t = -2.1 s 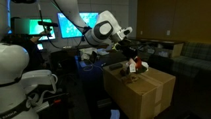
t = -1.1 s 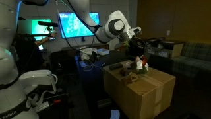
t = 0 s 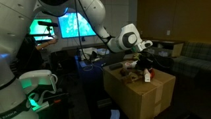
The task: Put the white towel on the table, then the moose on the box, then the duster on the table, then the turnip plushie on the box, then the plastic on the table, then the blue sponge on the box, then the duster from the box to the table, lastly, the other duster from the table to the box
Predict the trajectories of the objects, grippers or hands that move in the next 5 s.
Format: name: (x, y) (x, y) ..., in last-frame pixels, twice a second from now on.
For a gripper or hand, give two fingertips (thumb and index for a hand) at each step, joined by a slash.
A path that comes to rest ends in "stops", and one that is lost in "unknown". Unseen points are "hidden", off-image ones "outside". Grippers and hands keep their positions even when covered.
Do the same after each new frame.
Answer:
human hand holding a controller: (56, 39)/(58, 40) (54, 37)/(56, 38) (53, 32)/(56, 33) (54, 32)/(57, 33) (56, 33)/(58, 34) (57, 36)/(59, 37) (57, 38)/(60, 39) (58, 39)/(61, 40) stops
gripper: (151, 73)/(149, 73) (149, 73)/(146, 72) (151, 69)/(143, 68) (150, 58)/(140, 59) (138, 54)/(130, 54) (130, 56)/(123, 56) (127, 61)/(119, 60) (127, 63)/(120, 62) (130, 65)/(122, 63) (132, 65)/(124, 64) (133, 66)/(125, 65)

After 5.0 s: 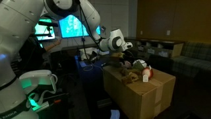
crumpled white plastic bag: (137, 65) (137, 64) (138, 64) (137, 61) (135, 58) (129, 57) (123, 58) (117, 67) (110, 80) (108, 95) (113, 108)
human hand holding a controller: (59, 40)/(61, 40) (60, 41)/(62, 41) (59, 39)/(61, 40) (55, 35)/(57, 36) (51, 31)/(53, 32) (43, 29)/(46, 30) (36, 28)/(39, 29) (32, 30)/(35, 32) (30, 36)/(32, 37) (30, 42)/(33, 44) (32, 47)/(35, 49)
gripper: (133, 66)/(125, 65) (132, 67)/(126, 66) (130, 68)/(129, 67) (130, 64)/(130, 64) (126, 57)/(126, 57) (120, 52)/(120, 52) (114, 55)/(113, 55) (107, 62)/(107, 62) (100, 74)/(100, 74) (94, 87)/(94, 87) (99, 102)/(99, 102)

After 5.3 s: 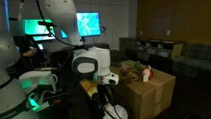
human hand holding a controller: (33, 50)/(36, 51) (34, 51)/(37, 52) (35, 50)/(37, 51) (36, 50)/(38, 52) (36, 52)/(39, 54) (37, 54)/(40, 56) (38, 56)/(41, 57) (38, 57)/(41, 58) (38, 58)/(41, 59) (38, 58)/(41, 60) (38, 59)/(40, 61)
gripper: (102, 108)/(102, 108) (111, 118)/(111, 118) outside outside/(111, 111) (113, 109)/(105, 101) (109, 109)/(101, 101) (111, 113)/(103, 104) (114, 113)/(105, 106) (116, 115)/(106, 109) (118, 117)/(109, 110) outside/(111, 113)

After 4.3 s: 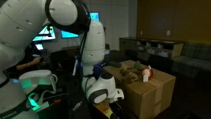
blue sponge: (115, 115) hidden hidden hidden hidden hidden (107, 108) (108, 89) (110, 69) (116, 62) (122, 60)
human hand holding a controller: (38, 58)/(41, 59) (38, 59)/(40, 60) (37, 60)/(40, 61) (36, 59)/(39, 60) (35, 56)/(38, 57) (33, 47)/(36, 49) (31, 39)/(34, 40) (37, 37)/(40, 38) (43, 34)/(46, 36) (51, 36)/(53, 37) (57, 37)/(59, 38)
gripper: (117, 116)/(107, 109) (120, 118)/(110, 111) outside/(110, 115) outside/(111, 118) outside outside (109, 110)/(109, 110) (107, 93)/(107, 93) (112, 74)/(112, 74) (118, 64)/(118, 64) (125, 63)/(125, 63)

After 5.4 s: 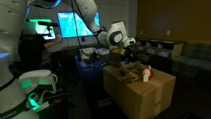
blue sponge: (127, 60) (132, 62) (134, 65) stops
human hand holding a controller: (61, 39)/(63, 40) (63, 41)/(65, 42) (63, 41)/(65, 42) (59, 36)/(62, 37) (57, 35)/(60, 36) (55, 35)/(58, 36) (54, 36)/(56, 37) (54, 38)/(57, 39) (54, 39)/(56, 40) (52, 39)/(55, 40) (50, 38)/(52, 39)
gripper: (129, 64)/(129, 64) (135, 66)/(134, 66) (140, 70)/(139, 70) (145, 68)/(140, 67) (149, 61)/(141, 60) (145, 56)/(138, 56) (135, 57)/(129, 57) (126, 60)/(122, 59) (121, 62)/(116, 61) (121, 64)/(116, 63) (121, 64)/(114, 64)

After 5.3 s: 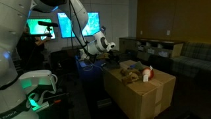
black duster: (113, 66) (113, 66) (113, 66) (113, 66) (113, 66) (113, 67) (113, 67) (113, 67) (113, 65) (111, 63) (108, 61)
human hand holding a controller: (49, 37)/(51, 38) (49, 35)/(51, 36) (50, 34)/(53, 35) (54, 36)/(56, 37) (55, 38)/(57, 39) (55, 39)/(57, 40) (55, 40)/(58, 41) (55, 39)/(57, 40) (50, 36)/(53, 37) (43, 33)/(46, 34) (40, 32)/(43, 33)
gripper: (119, 64)/(112, 64) (118, 62)/(110, 63) (118, 61)/(112, 61) (117, 62)/(112, 61) (114, 63)/(110, 60) (115, 66)/(111, 64) (117, 68)/(113, 65) (117, 69)/(114, 67) (117, 68)/(114, 66) (114, 64)/(111, 62) (109, 64)/(106, 62)

